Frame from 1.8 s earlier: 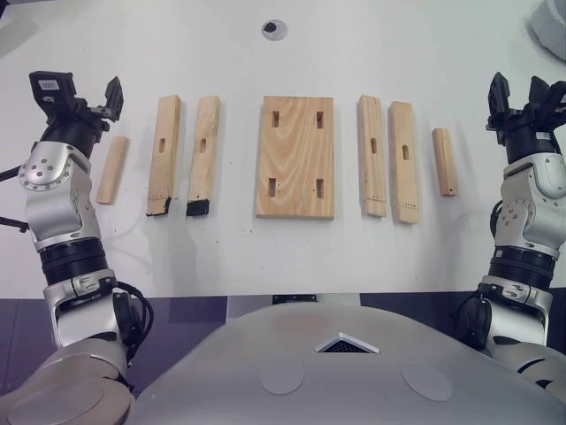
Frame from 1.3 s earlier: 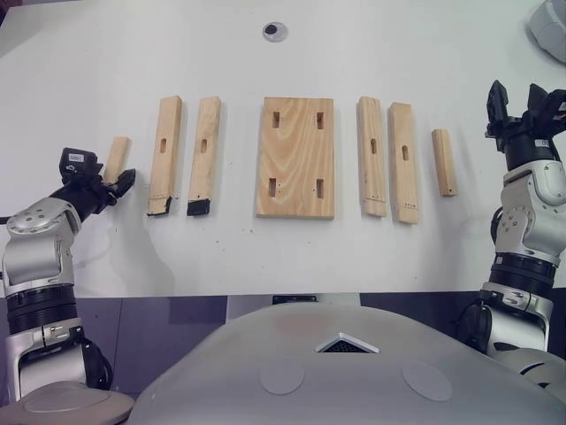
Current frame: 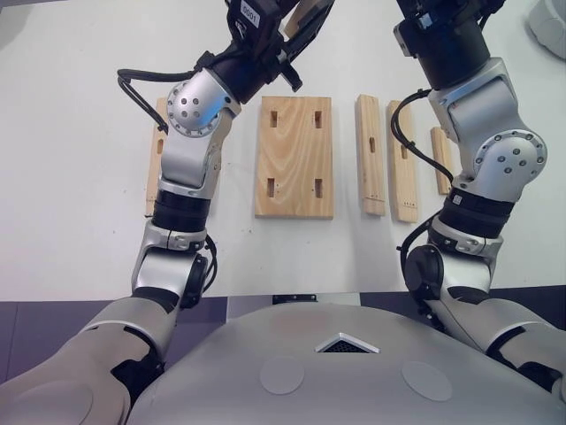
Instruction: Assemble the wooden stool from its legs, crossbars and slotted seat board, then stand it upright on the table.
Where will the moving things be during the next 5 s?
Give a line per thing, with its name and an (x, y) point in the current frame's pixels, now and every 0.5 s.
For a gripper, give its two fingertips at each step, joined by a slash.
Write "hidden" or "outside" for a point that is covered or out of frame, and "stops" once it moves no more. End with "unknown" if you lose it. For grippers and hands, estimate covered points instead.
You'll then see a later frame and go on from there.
short wooden crossbar: (315, 5) (327, 5) (325, 8) (363, 63) (401, 118) (412, 128) (414, 49) (416, 1) hidden (449, 125) (431, 145)
plain wooden leg: (372, 156) (372, 156) (372, 156) (372, 156) (372, 156) (395, 172) (398, 175) stops
plain wooden leg: (404, 162) (404, 162) (404, 162) (404, 162) (404, 162) (416, 166) stops
left gripper: (317, 0)/(335, 0) (333, 0)/(350, 0) (328, 0)/(346, 1) (245, 4)/(274, 10) (161, 7)/(203, 19) (164, 0)/(206, 12) (311, 0)/(347, 20) (381, 0)/(416, 15) (290, 0)/(331, 1) (174, 0)/(220, 2) (149, 0)/(194, 0)
right gripper: (384, 0)/(424, 0) (363, 0)/(401, 0) (370, 0)/(387, 0) (388, 50)/(403, 52) (406, 100)/(418, 104) (410, 111)/(424, 113) outside outside outside (456, 110)/(473, 114) (437, 131)/(452, 135)

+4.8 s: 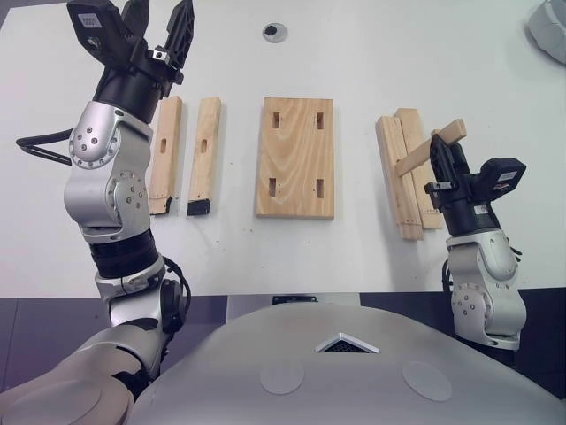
short wooden crossbar: (430, 148) (432, 142) (432, 143) (431, 146) (430, 149) (429, 150) (429, 152) (431, 153) (433, 153) (436, 153) (415, 107)
plain wooden leg: (400, 177) (400, 177) (399, 177) (399, 177) (400, 177) (402, 178) (404, 179) (405, 179) (407, 179) (408, 179) (378, 128)
plain wooden leg: (419, 168) (419, 168) (419, 168) (419, 168) (421, 168) (423, 169) (425, 169) (427, 169) (430, 169) stops
left gripper: (144, 0)/(190, 0) (156, 0)/(199, 0) (157, 0)/(201, 0) (158, 0)/(201, 0) (158, 0)/(201, 0) (157, 0)/(201, 0) (157, 0)/(201, 0) (154, 2)/(198, 2) (151, 4)/(194, 5) (147, 6)/(191, 8) (174, 4)/(211, 6)
right gripper: (435, 134)/(451, 137) (440, 127)/(455, 131) (439, 129)/(455, 133) (436, 132)/(451, 136) (430, 139)/(445, 143) (424, 148)/(438, 152) (417, 158)/(431, 160) (412, 172)/(431, 172) (407, 187)/(431, 184) (402, 202)/(432, 196) (379, 164)/(409, 150)

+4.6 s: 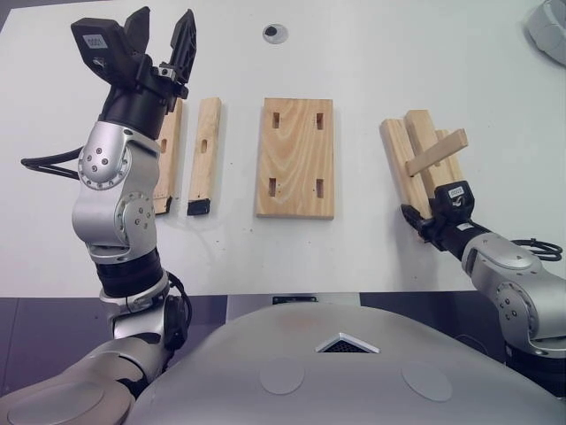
short wooden crossbar: (436, 153) (410, 95) (384, 37) (342, 2) (282, 19) (258, 104) (272, 128) (272, 129) (277, 131) (275, 134) (270, 150)
slotted wooden seat board: (296, 158) (296, 158) (296, 158) (296, 158) (296, 158) (296, 158) (296, 158) (297, 158) (295, 157) (287, 155) (280, 160)
plain wooden leg: (409, 179) (370, 115) (332, 51) (293, 9) (245, 21) (190, 106) (209, 132) (207, 127) (213, 122) (209, 119) (205, 128)
left gripper: (147, 6)/(190, 9) (180, 4)/(216, 5) (214, 1)/(242, 2) (217, 0)/(241, 0) (174, 10)/(197, 8) (146, 62)/(160, 52) (165, 90)/(180, 82) (164, 85)/(181, 77) (172, 76)/(193, 68) (170, 74)/(193, 66) (169, 91)/(194, 85)
right gripper: (402, 205)/(432, 198) (374, 154)/(403, 137) (346, 103)/(374, 76) (328, 72)/(354, 40) (334, 92)/(359, 60) (363, 170)/(395, 139) (366, 177)/(396, 148) (366, 174)/(397, 145) (365, 165)/(397, 137) (363, 157)/(396, 131) (366, 153)/(400, 127)

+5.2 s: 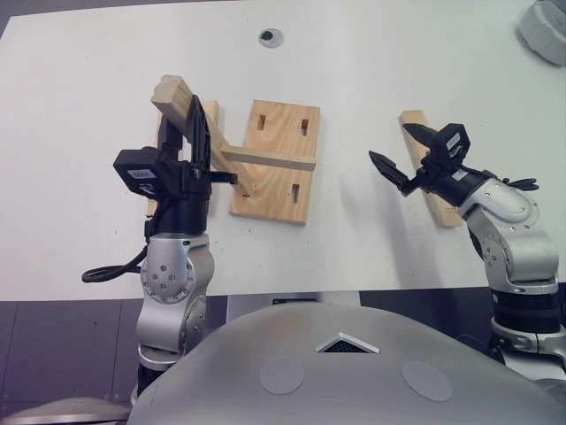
short wooden crossbar: (268, 158) (258, 154) (247, 150) (234, 151) (220, 154) (215, 157) (245, 159) (274, 162) (289, 161) (296, 160) (296, 160)
wooden leg with torn black tape: (164, 155) (164, 155) (164, 155) (160, 155) (156, 154) (152, 154) (149, 154) stops
wooden leg with black taped end: (203, 156) (203, 156) (203, 157) (197, 155) (190, 152) (184, 151) stops
slotted wooden seat board: (277, 162) (268, 158) (260, 153) (253, 154) (247, 157) (245, 159) (260, 159) (276, 159) (286, 158) (290, 158) (290, 158)
plain wooden leg: (203, 134) (192, 131) (181, 129) (168, 127) (155, 126) (150, 126) (179, 134) (207, 142) (223, 144) (230, 145) (230, 145)
left gripper: (169, 100)/(195, 95) (161, 102)/(191, 96) (154, 105)/(187, 97) (149, 121)/(183, 119) (145, 142)/(180, 146) (148, 158)/(183, 169) (175, 158)/(210, 176) (202, 158)/(236, 183) (177, 146)/(210, 163) (156, 142)/(187, 155) (158, 151)/(188, 166)
right gripper: (369, 151)/(402, 125) (370, 148)/(404, 121) (371, 144)/(405, 117) (373, 146)/(407, 120) (375, 150)/(409, 126) (377, 152)/(411, 129) (376, 147)/(410, 123) (375, 141)/(409, 117) (374, 140)/(409, 117) stops

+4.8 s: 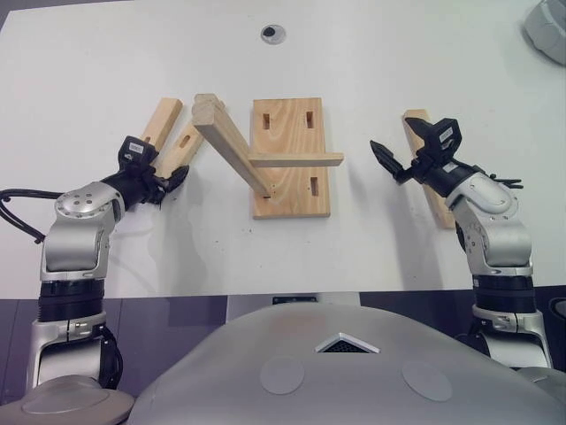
short wooden crossbar: (296, 160) (296, 160) (296, 160) (296, 160) (296, 160) (296, 160) (296, 160) (302, 159) (317, 156) (326, 152) (324, 149)
wooden leg with black taped end: (182, 151) hidden hidden hidden hidden hidden (444, 78) (435, 152) (424, 138) (412, 123) (403, 112)
slotted wooden seat board: (290, 158) (290, 158) (290, 158) (290, 158) (290, 158) (289, 158) (288, 158) (293, 157) (301, 156) stops
plain wooden leg: (230, 145) (230, 145) (230, 145) (230, 145) (230, 145) (229, 146) (228, 146) (238, 145) (255, 146) (267, 148) (267, 149)
left gripper: (158, 151)/(188, 166) outside outside outside outside outside (120, 70)/(180, 79) (207, 170)/(245, 191) (230, 162)/(267, 184) (235, 155)/(271, 176) (207, 95)/(247, 126)
right gripper: (371, 141)/(404, 118) outside outside outside outside outside (515, 45)/(534, 49) (475, 108)/(494, 116) (460, 91)/(479, 97) (435, 73)/(459, 79) (415, 62)/(445, 65)

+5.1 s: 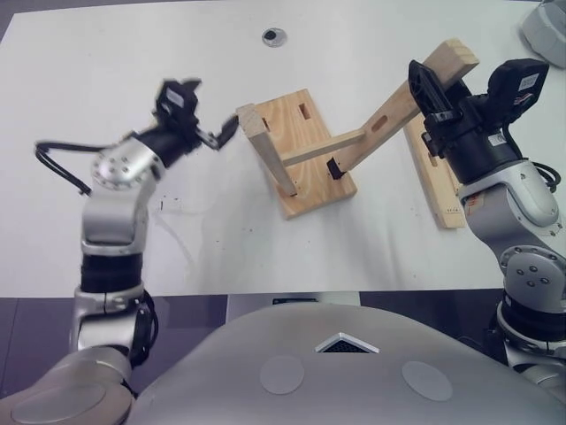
short wooden crossbar: (323, 148) (307, 142) (294, 138) (297, 135) (307, 124) (317, 113) (326, 106) (323, 112) (321, 119) (313, 122) (304, 122)
wooden leg with black taped end: (402, 110) (377, 90) (357, 74) (357, 75) (355, 79) (352, 82) (358, 83) (359, 81) (360, 81) (357, 77) (350, 71)
slotted wooden seat board: (301, 153) (285, 150) (272, 147) (272, 147) (275, 147) (278, 146) (282, 144) (281, 142) (281, 142) (278, 140) (273, 137)
plain wooden leg: (267, 150) (256, 157) (247, 162) (250, 161) (262, 156) (274, 151) (282, 145) (280, 143) (280, 144) (271, 148) (259, 152)
left gripper: (201, 81)/(241, 114) (253, 88)/(272, 127) (296, 89)/(301, 133) (299, 67)/(311, 116) (284, 75)/(294, 123) (269, 83)/(278, 130) (307, 40)/(322, 94) (336, 31)/(350, 88) (337, 41)/(350, 97) (324, 64)/(337, 112) (279, 65)/(299, 104)
right gripper: (412, 60)/(443, 62) (377, 41)/(411, 37) (349, 25)/(385, 18) (349, 26)/(384, 19) (345, 35)/(379, 27) (341, 43)/(375, 35) (349, 42)/(383, 34) (352, 39)/(386, 32) (353, 40)/(387, 33) (346, 37)/(381, 29) (336, 32)/(371, 22)

